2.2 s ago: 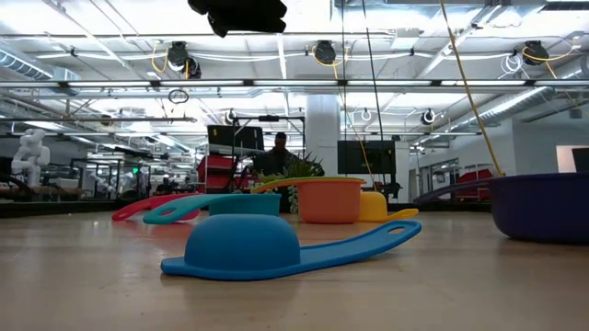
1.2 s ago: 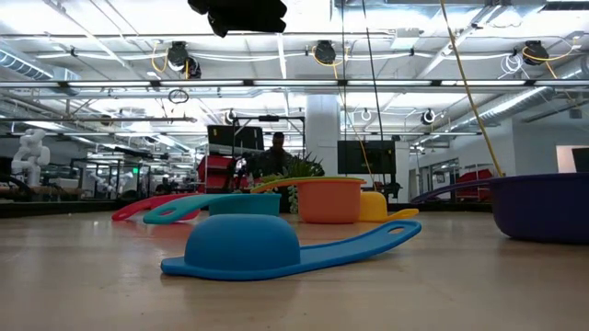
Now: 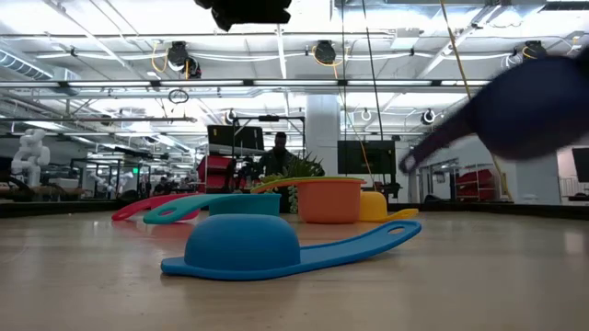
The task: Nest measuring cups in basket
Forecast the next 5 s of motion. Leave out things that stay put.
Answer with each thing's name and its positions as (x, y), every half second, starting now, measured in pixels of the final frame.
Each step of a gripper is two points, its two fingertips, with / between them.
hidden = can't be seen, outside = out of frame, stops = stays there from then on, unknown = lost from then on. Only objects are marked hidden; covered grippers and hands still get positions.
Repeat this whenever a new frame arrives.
purple measuring cup: (517, 112) (442, 2) hidden hidden hidden hidden hidden hidden hidden hidden hidden
robot's left gripper: (290, 16)/(290, 1) outside outside outside outside outside outside outside outside outside outside
robot's right gripper: (574, 77)/(574, 77) outside outside outside outside outside outside outside outside outside outside

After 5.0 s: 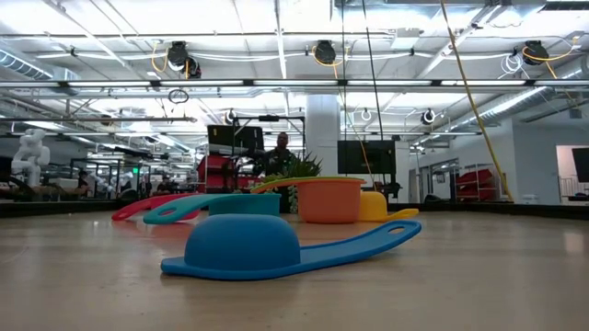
purple measuring cup: hidden hidden hidden (313, 122) (311, 131) (310, 141) (312, 148) (317, 155) (319, 158) stops
robot's left gripper: outside outside (285, 41)/(285, 41) (269, 87)/(269, 87) (270, 100)/(269, 101) (271, 106)/(271, 107) (272, 106)/(271, 109) (271, 110)/(269, 119) (269, 120)/(265, 129) (267, 124)/(264, 132) (268, 120)/(262, 138)

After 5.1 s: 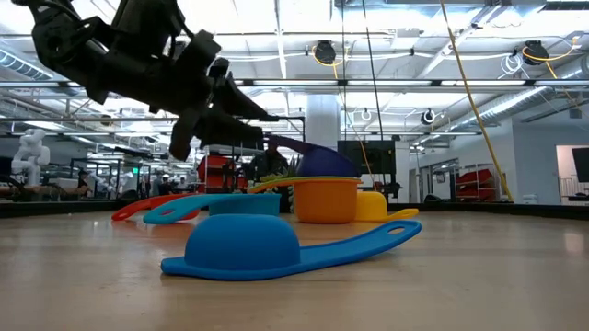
purple measuring cup: (322, 162) (319, 191) (318, 192) stops
robot's left gripper: (268, 113)/(262, 133) (257, 56)/(257, 64) (256, 98)/(256, 97) (268, 146)/(269, 150) (274, 181)/(275, 193) (273, 188)/(272, 195) (272, 188)/(272, 193) (262, 196)/(260, 203) (247, 162)/(246, 165) (253, 57)/(253, 47) (261, 6)/outside
robot's right gripper: outside outside outside outside outside outside outside outside outside (391, 20)/(397, 19) (378, 108)/(375, 101)

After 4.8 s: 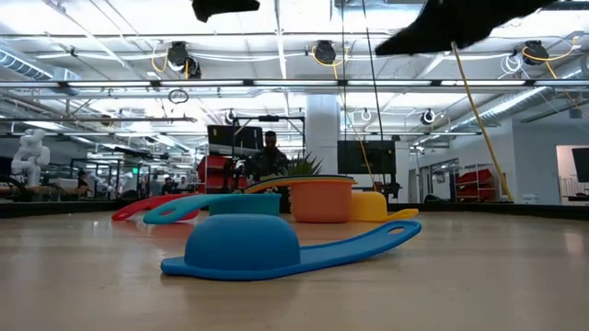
yellow measuring cup: (375, 209) (375, 209) (375, 209) (375, 209) (375, 209) (375, 209) (373, 204) (371, 197) (372, 158) (363, 101) (363, 43)
robot's right gripper: (375, 69)/(377, 67) (385, 181)/(377, 168) (411, 224)/(398, 207) (414, 227)/(401, 209) (409, 232)/(398, 214) (407, 233)/(399, 221) (403, 228)/(402, 226) (394, 200)/(394, 200) (396, 143)/(396, 143) (394, 79)/(394, 79) (400, 24)/(400, 24)

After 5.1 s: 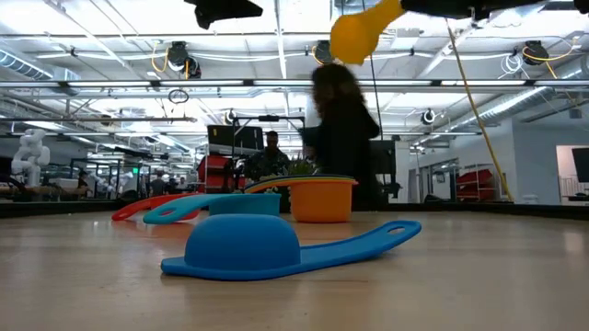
yellow measuring cup: (364, 31) hidden hidden hidden hidden hidden hidden (304, 28) (300, 29) (294, 29) (299, 18)
robot's left gripper: (263, 13)/outside outside outside outside outside outside (305, 0)/(305, 0) (303, 1)/(303, 1) (281, 29)/(281, 29) (288, 3)/(288, 4) outside
robot's right gripper: (402, 12)/(402, 12) outside outside outside outside outside outside/(396, 4) (364, 18)/(368, 28) (314, 15)/(321, 20) (310, 72)/(320, 73) (304, 63)/(318, 63)

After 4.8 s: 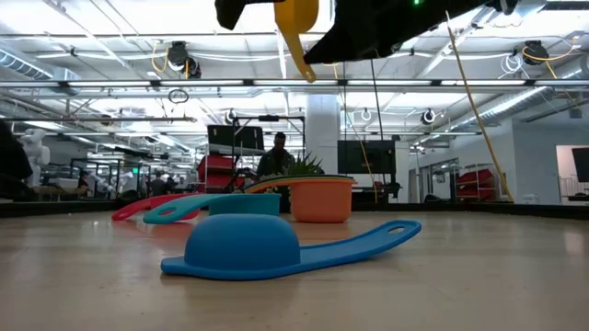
yellow measuring cup: (295, 18) (303, 17) (321, 13) (371, 5) hidden hidden hidden hidden hidden hidden hidden
robot's right gripper: (305, 70)/(323, 69) (308, 60)/(313, 59) (318, 52)/(318, 52) (382, 4)/(382, 4) outside outside outside outside outside outside outside

